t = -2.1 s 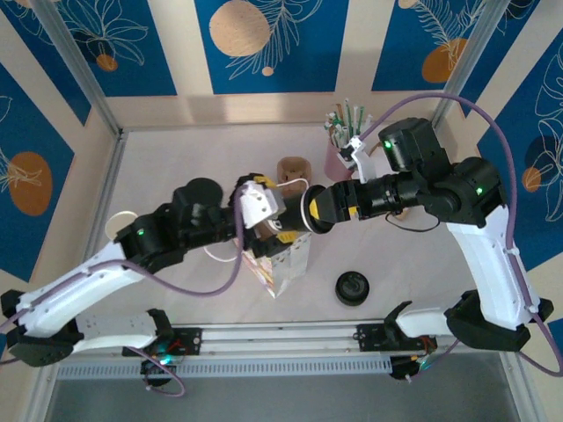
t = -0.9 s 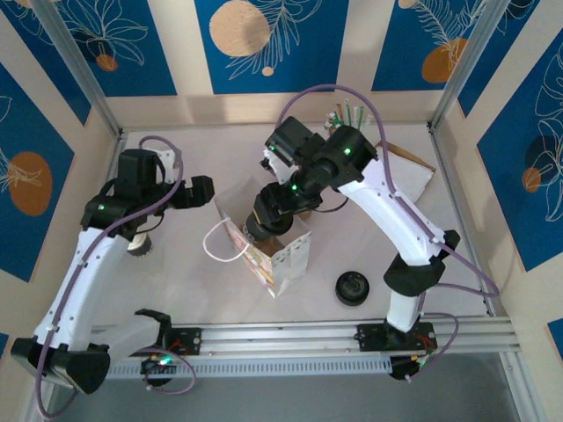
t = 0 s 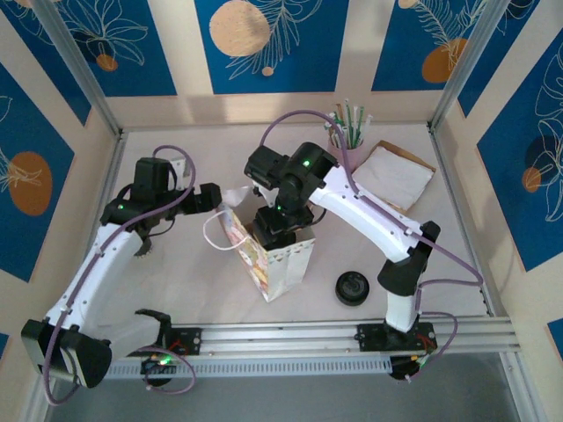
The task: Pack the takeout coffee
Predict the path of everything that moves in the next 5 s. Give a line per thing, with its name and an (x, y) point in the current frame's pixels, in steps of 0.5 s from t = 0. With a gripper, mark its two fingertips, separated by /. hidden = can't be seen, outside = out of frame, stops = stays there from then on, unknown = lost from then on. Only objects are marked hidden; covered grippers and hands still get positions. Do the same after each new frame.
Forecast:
black lidded coffee cup: (273, 235) (276, 241) (279, 247) (281, 253) stops
robot's left gripper: (188, 198)/(217, 194) (189, 191)/(217, 188) (173, 210)/(193, 206) (206, 249)/(214, 246) (222, 239)/(230, 236) (225, 229)/(234, 227) (213, 229)/(224, 227) (205, 231)/(219, 229) (198, 233)/(214, 230) (193, 232)/(214, 229) (193, 232)/(214, 229)
robot's right gripper: (267, 241)/(289, 231) (270, 248)/(291, 238) (269, 251)/(290, 241) (273, 259)/(293, 249) (274, 263)/(295, 252) (274, 263)/(295, 252) (275, 261)/(296, 251) (277, 258)/(297, 247) stops

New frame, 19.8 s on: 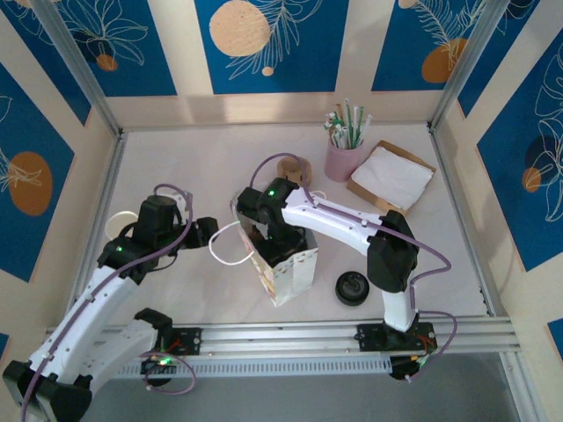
robot's left gripper: (194, 228)/(215, 225) (194, 228)/(215, 225) (194, 228)/(215, 225) (194, 228)/(215, 225) (194, 228)/(215, 225) (193, 228)/(214, 225) (193, 226)/(214, 223) (193, 226)/(214, 223) (192, 224)/(213, 220) (184, 213)/(206, 211) (177, 202)/(202, 201)
robot's right gripper: (273, 271)/(292, 259) (273, 272)/(294, 259) (273, 273)/(296, 258) (272, 272)/(296, 257) (270, 271)/(296, 255) (267, 270)/(295, 252) (266, 270)/(296, 250) (264, 269)/(294, 248) (262, 264)/(292, 243) (261, 259)/(293, 237) (264, 237)/(296, 216)

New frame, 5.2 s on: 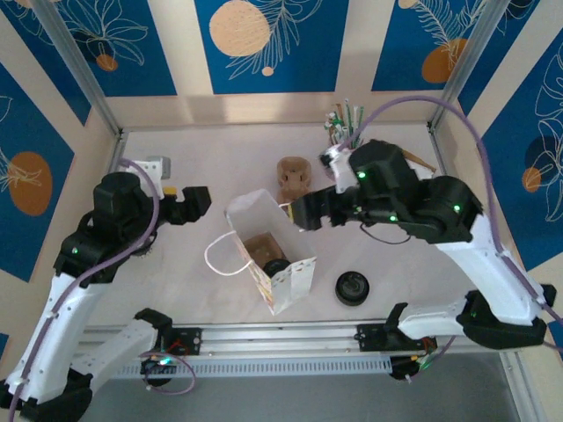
white wrapped straw: (356, 141) (356, 141) (356, 141) (356, 141) (356, 141) (356, 141) (355, 138) (354, 135) (350, 134) (328, 147) (284, 181)
robot's left gripper: (177, 189)/(207, 189) (201, 158)/(233, 159) (216, 145)/(245, 144) (218, 140)/(246, 137) (221, 139)/(246, 136) (228, 141)/(253, 139) (231, 143)/(255, 140) (229, 147)/(253, 145) (213, 142)/(238, 143) (196, 161)/(223, 163) (194, 167)/(221, 169)
robot's right gripper: (292, 209)/(322, 197) (327, 167)/(352, 170) (348, 145)/(368, 153) (350, 136)/(367, 144) (368, 131)/(378, 136) (364, 123)/(371, 126) (363, 123)/(364, 123) (365, 110)/(365, 110) (367, 99)/(368, 99) (351, 125)/(351, 125) (296, 155)/(297, 154)

